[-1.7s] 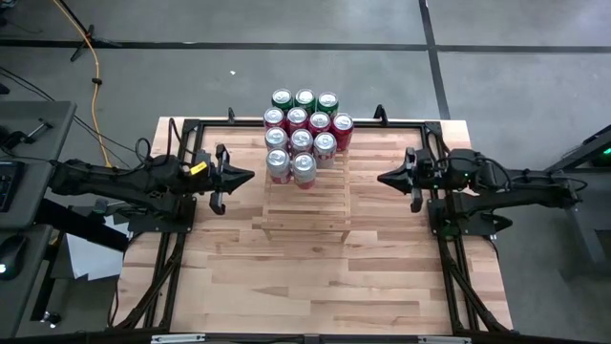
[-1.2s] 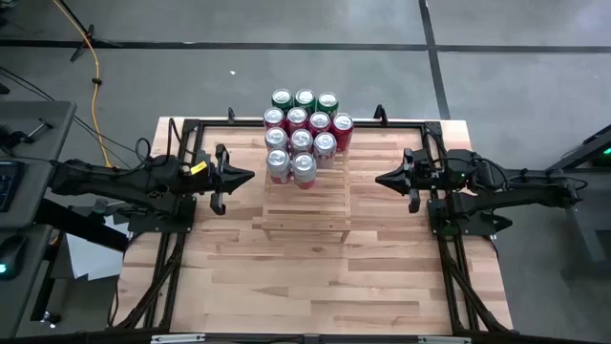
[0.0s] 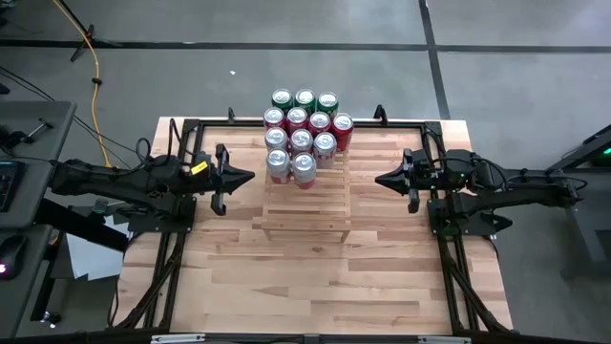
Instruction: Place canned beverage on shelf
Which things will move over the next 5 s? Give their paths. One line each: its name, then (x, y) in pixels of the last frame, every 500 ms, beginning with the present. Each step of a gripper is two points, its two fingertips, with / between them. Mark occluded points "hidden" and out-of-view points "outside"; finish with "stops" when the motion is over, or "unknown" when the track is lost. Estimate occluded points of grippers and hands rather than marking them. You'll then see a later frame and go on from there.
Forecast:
robot's left gripper: (255, 175)/(255, 175) (256, 176)/(256, 176) (256, 176)/(256, 176) (248, 175)/(248, 175) (238, 174)/(238, 174) (238, 177)/(238, 177) (240, 177)/(240, 177) (240, 178)/(240, 178) (238, 182)/(238, 182) (240, 185)/(240, 185) (241, 186)/(241, 187)

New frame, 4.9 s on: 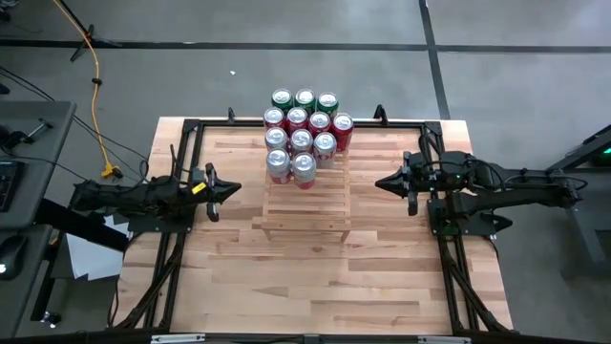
robot's left gripper: (241, 186)/(241, 187) (241, 185)/(241, 186) (241, 185)/(241, 186) (241, 207)/(241, 207) stops
robot's right gripper: (375, 183)/(375, 183) (375, 183)/(375, 183) (375, 183)/(375, 183) (375, 183)/(375, 183) (375, 183)/(375, 183) (391, 180)/(391, 180) (382, 186)/(382, 186) (378, 193)/(378, 193) (376, 196)/(376, 196) (375, 205)/(375, 205) (376, 205)/(376, 205)

